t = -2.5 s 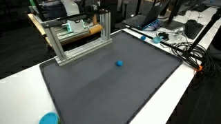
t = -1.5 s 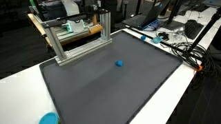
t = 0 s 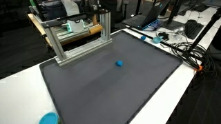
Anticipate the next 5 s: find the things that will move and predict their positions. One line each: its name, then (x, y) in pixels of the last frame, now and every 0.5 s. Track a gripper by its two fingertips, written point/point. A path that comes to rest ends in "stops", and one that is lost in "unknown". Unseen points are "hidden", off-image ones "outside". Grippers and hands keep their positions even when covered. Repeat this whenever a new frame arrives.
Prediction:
gripper: (88, 5)/(100, 4) (89, 8)/(99, 7) (89, 8)/(98, 7) (89, 7)/(98, 6) (89, 7)/(97, 6) (90, 8)/(97, 7) (90, 8)/(97, 8) (90, 10)/(97, 9) (90, 10)/(97, 9) (87, 7)/(99, 6) (89, 8)/(97, 7)

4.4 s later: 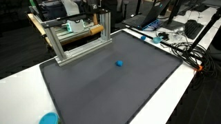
wooden hand roller: (96, 25) (96, 25) (95, 25) (95, 25) (95, 25) (95, 25) (95, 25) (96, 25) (102, 25) (108, 29) (112, 34)
gripper: (87, 7)/(98, 6) (89, 8)/(97, 7) (90, 9)/(98, 8) (91, 9)/(97, 8) (90, 10)/(97, 9) (91, 11)/(97, 9) (91, 10)/(97, 9) (91, 10)/(96, 9) (95, 6)/(102, 5) (104, 12)/(112, 11) (110, 17)/(117, 16)

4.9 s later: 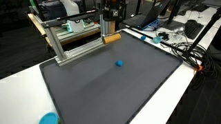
wooden hand roller: (112, 33) (115, 42) (118, 51) (119, 54) (119, 57) (119, 57) (118, 57) (118, 58) stops
gripper: (109, 16)/(117, 15) (117, 29)/(124, 28) (116, 37)/(123, 35) (116, 39)/(123, 37) (116, 43)/(123, 41) (116, 44)/(123, 42) (115, 45)/(122, 43) (117, 44)/(123, 43) (118, 44)/(125, 43) (117, 47)/(125, 45) (117, 47)/(124, 45)

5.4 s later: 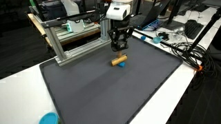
wooden hand roller: (119, 58) (119, 55) (123, 49) (124, 53) (123, 58) (122, 60) (121, 60) (121, 60) (121, 60) (120, 59) (116, 55)
gripper: (117, 47)/(124, 45) (117, 46)/(123, 44) (122, 33)/(129, 31) (122, 41)/(129, 40) (121, 46)/(128, 44) (120, 45)/(127, 44) (120, 46)/(126, 45) (119, 47)/(126, 46) (118, 47)/(125, 46) (118, 47)/(125, 46) (114, 45)/(121, 44)

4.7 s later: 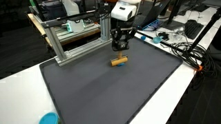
wooden hand roller: (119, 59) (112, 51) (116, 49) (119, 46) (122, 47) (126, 48) (126, 48) (126, 51) (123, 58) (121, 61) (120, 61)
gripper: (117, 46)/(124, 45) (112, 43)/(118, 42) (117, 38)/(123, 37) (120, 32)/(125, 30) (129, 33)/(132, 29) (130, 35)/(133, 31) (128, 34)/(128, 29) (131, 37)/(130, 32) (123, 45)/(123, 39) (121, 49)/(121, 44) (119, 48)/(119, 44)

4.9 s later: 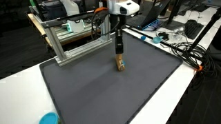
wooden hand roller: (120, 61) (124, 60) (128, 61) (131, 54) (127, 56) (123, 58) (121, 59) (120, 60) stops
gripper: (119, 48)/(119, 44) (124, 48)/(123, 43) (126, 49)/(125, 44) (130, 42)/(129, 38) (126, 43)/(125, 39) (121, 47)/(121, 42) (120, 47)/(121, 43) (120, 48)/(120, 43) stops

